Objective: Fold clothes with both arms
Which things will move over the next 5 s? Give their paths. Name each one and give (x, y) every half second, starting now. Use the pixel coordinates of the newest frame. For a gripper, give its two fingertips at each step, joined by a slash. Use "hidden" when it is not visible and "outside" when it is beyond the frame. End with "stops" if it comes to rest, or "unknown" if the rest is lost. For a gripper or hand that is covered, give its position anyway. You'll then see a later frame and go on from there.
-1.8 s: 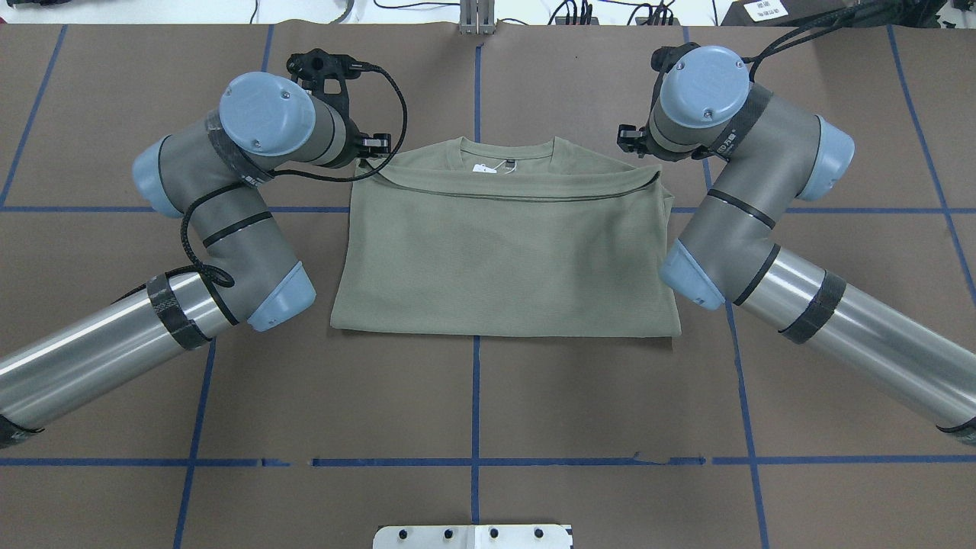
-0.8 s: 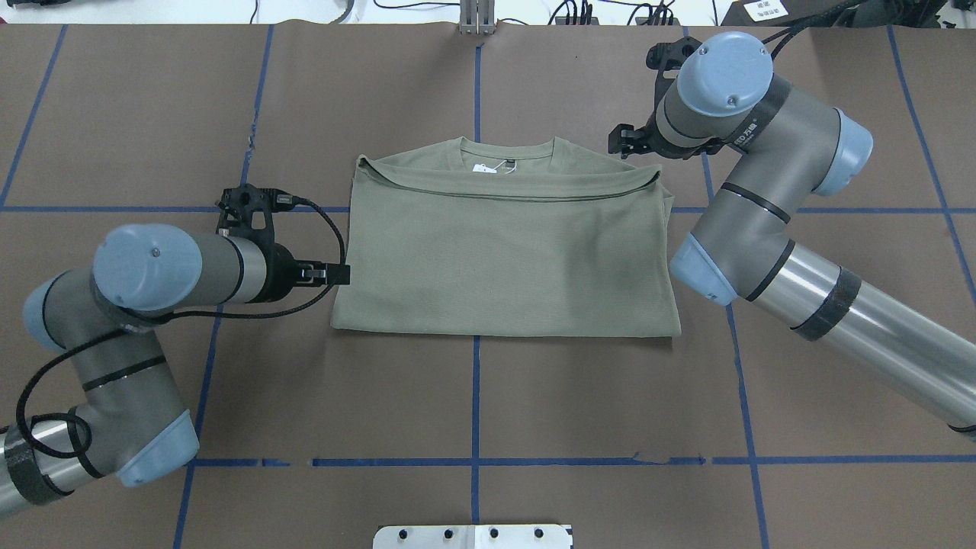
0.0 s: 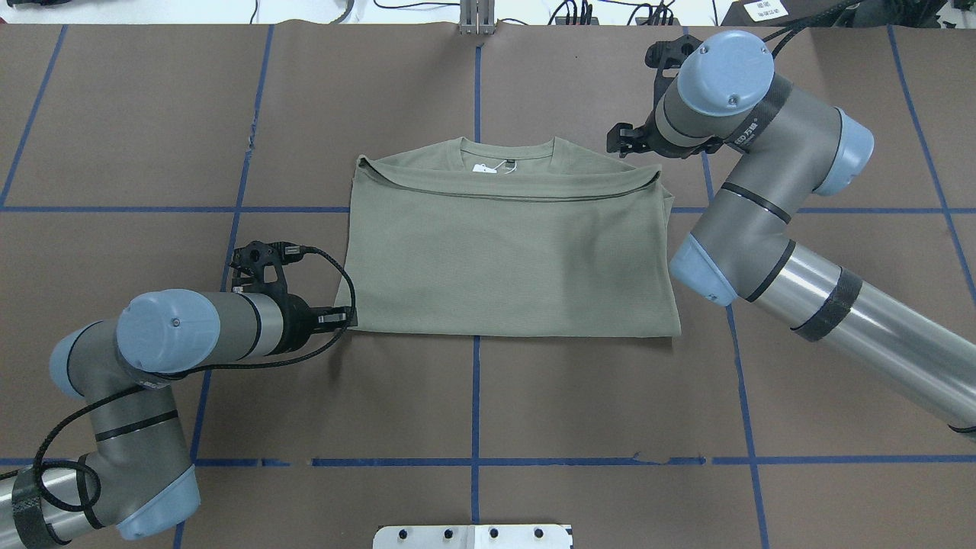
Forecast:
olive green T-shirt: (506, 241) (506, 241) (499, 243) (480, 241) (441, 222) (417, 203) (407, 195) stops
robot's left gripper: (329, 320)/(356, 317) (332, 321)/(352, 319) (340, 320)/(341, 320) (286, 262)/(288, 262) (263, 153)/(264, 153) (267, 89)/(268, 89) (264, 84)/(291, 89) (257, 95)/(307, 104) (255, 102)/(304, 111) stops
robot's right gripper: (623, 152)/(679, 153) (623, 152)/(679, 153) (624, 152)/(680, 153) (623, 154)/(679, 154) (621, 155)/(678, 155) (616, 157)/(673, 157) (559, 170)/(613, 182) (505, 187)/(544, 200) (507, 212)/(539, 221) (515, 220)/(541, 227) (520, 222)/(538, 227)

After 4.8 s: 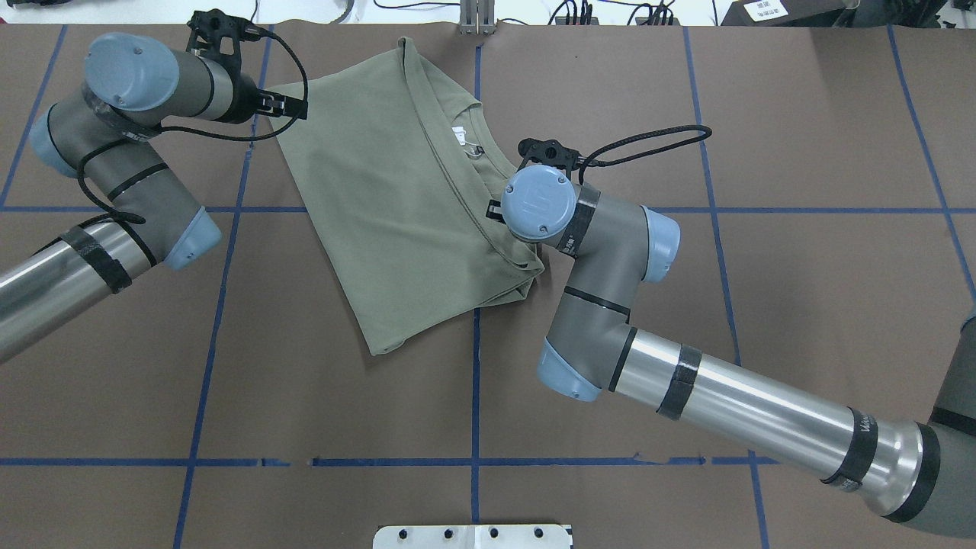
olive green T-shirt: (407, 195) (407, 195) (412, 210) (448, 255) (465, 271) stops
robot's left gripper: (255, 103)/(304, 112) (253, 105)/(303, 114) (251, 107)/(300, 116) (251, 107)/(300, 117) (252, 108)/(301, 117) (253, 107)/(302, 117) (254, 108)/(303, 118) (257, 113)/(305, 123) (257, 119)/(305, 129) stops
robot's right gripper: (519, 222)/(539, 228) (524, 222)/(525, 223) (524, 249)/(525, 250) (558, 344)/(559, 344) (562, 359)/(587, 362) (516, 335)/(574, 331) (504, 342)/(556, 330) (514, 337)/(550, 329) (514, 336)/(551, 327) (503, 329)/(541, 320) (512, 317)/(545, 309)

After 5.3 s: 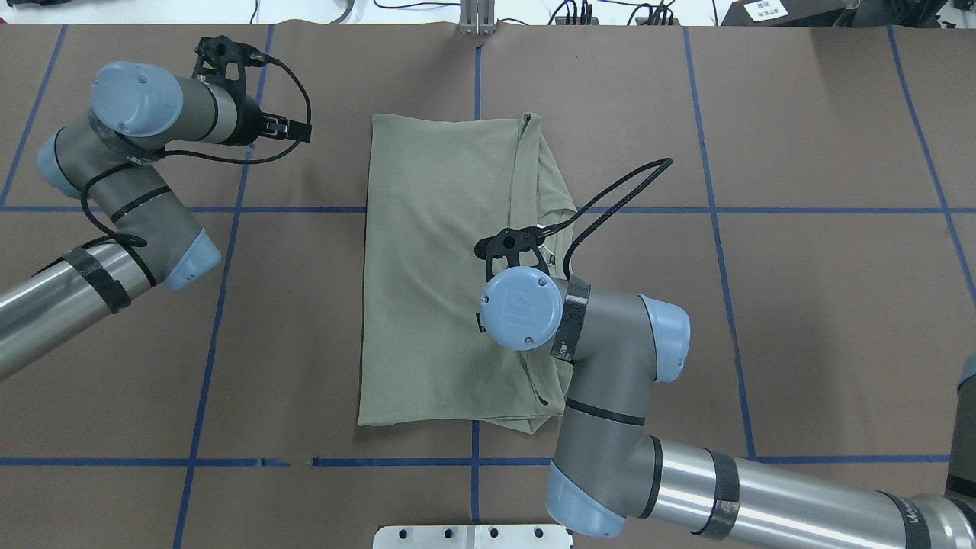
robot's right gripper: (513, 316)/(545, 308) (510, 314)/(541, 306) (524, 310)/(547, 304) (572, 310)/(590, 304) (593, 312)/(612, 305) (534, 289)/(557, 282) (525, 283)/(545, 276) (532, 281)/(547, 275) (545, 277)/(545, 277) (588, 286)/(589, 286) (575, 288)/(611, 276)

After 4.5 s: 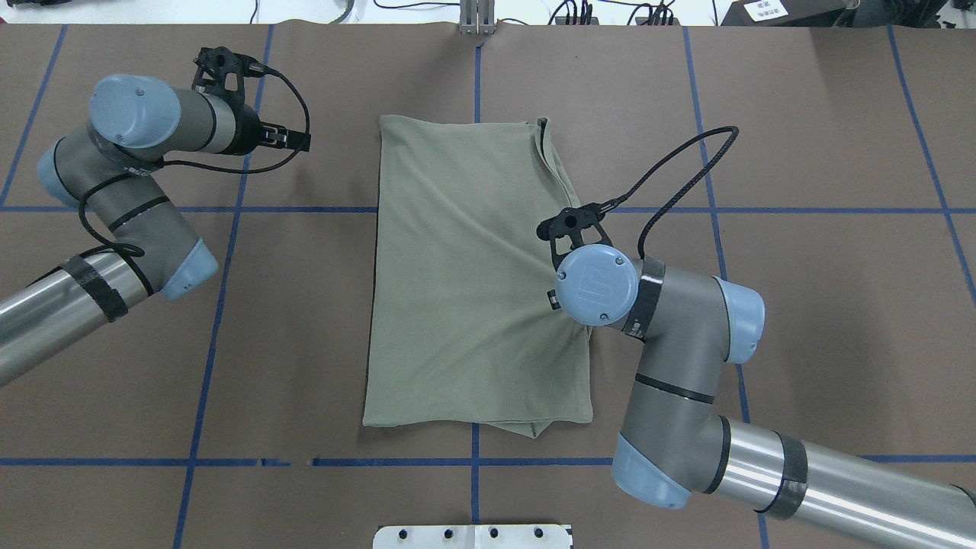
robot's left gripper: (261, 132)/(308, 143) (263, 131)/(310, 142) (273, 149)/(320, 154) (283, 262)/(329, 259) (319, 387)/(363, 371) (362, 420)/(402, 401) (362, 422)/(402, 403) (367, 419)/(399, 404) (372, 415)/(397, 404) (387, 409)/(388, 408) (388, 408)/(389, 407)
robot's right gripper: (589, 287)/(590, 286) (574, 288)/(611, 276) (537, 276)/(594, 273) (552, 309)/(606, 325) (548, 330)/(599, 351) (547, 332)/(598, 353) (546, 333)/(598, 354) (546, 334)/(597, 355) (544, 337)/(596, 358) (531, 363)/(578, 392) (528, 392)/(576, 422)

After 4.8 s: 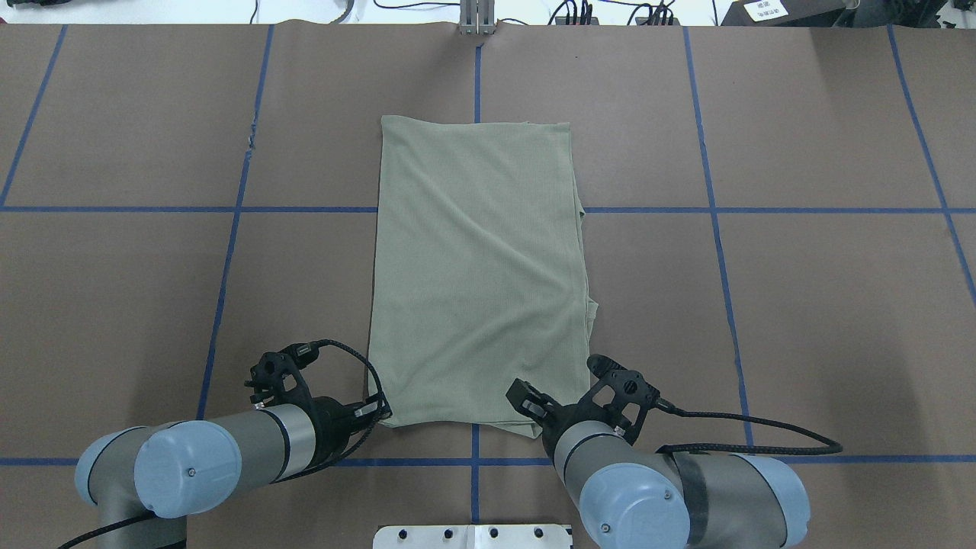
olive green T-shirt: (479, 276) (479, 276) (479, 276) (479, 276) (479, 276) (479, 276) (472, 311) (470, 343) (470, 331) (472, 319) (474, 312)
robot's left gripper: (387, 409)/(389, 408) (388, 408)/(390, 407) (388, 408)/(390, 407) (388, 408)/(390, 407) (388, 408)/(390, 407) (389, 408)/(391, 407) (372, 423)/(375, 422) (359, 449)/(362, 448) (391, 377)/(393, 376) (381, 297)/(384, 296) (380, 266)/(382, 266)
robot's right gripper: (525, 389)/(573, 419) (532, 388)/(580, 417) (532, 385)/(580, 414) (527, 385)/(574, 413) (517, 381)/(558, 407) (528, 384)/(537, 390) (541, 398)/(546, 401) (567, 431)/(572, 435) (537, 351)/(541, 354) (528, 287)/(532, 289) (525, 265)/(529, 267)

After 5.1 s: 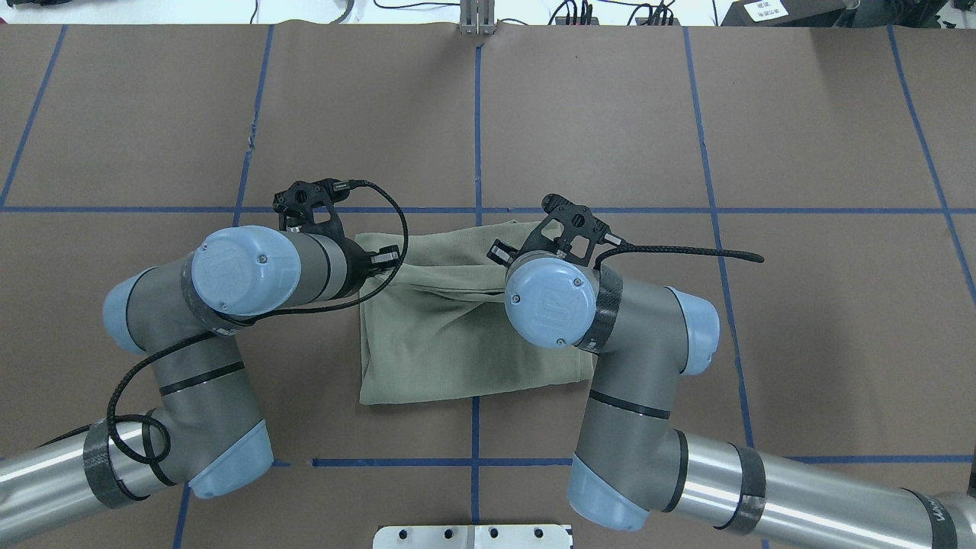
robot's left gripper: (379, 266)/(381, 265) (378, 265)/(380, 264) (359, 257)/(390, 253) (339, 251)/(394, 246) (338, 250)/(394, 246) (337, 251)/(392, 246) (345, 269)/(400, 265) (363, 296)/(416, 296) (337, 242)/(390, 239) (292, 168)/(345, 168) (211, 126)/(269, 140)
robot's right gripper: (526, 264)/(530, 266) (531, 259)/(536, 262) (498, 249)/(531, 263) (470, 287)/(526, 301) (492, 284)/(546, 291) (549, 189)/(601, 192) (552, 151)/(605, 149) (544, 149)/(597, 148) (544, 149)/(597, 148) (549, 154)/(602, 153) (634, 127)/(689, 121)

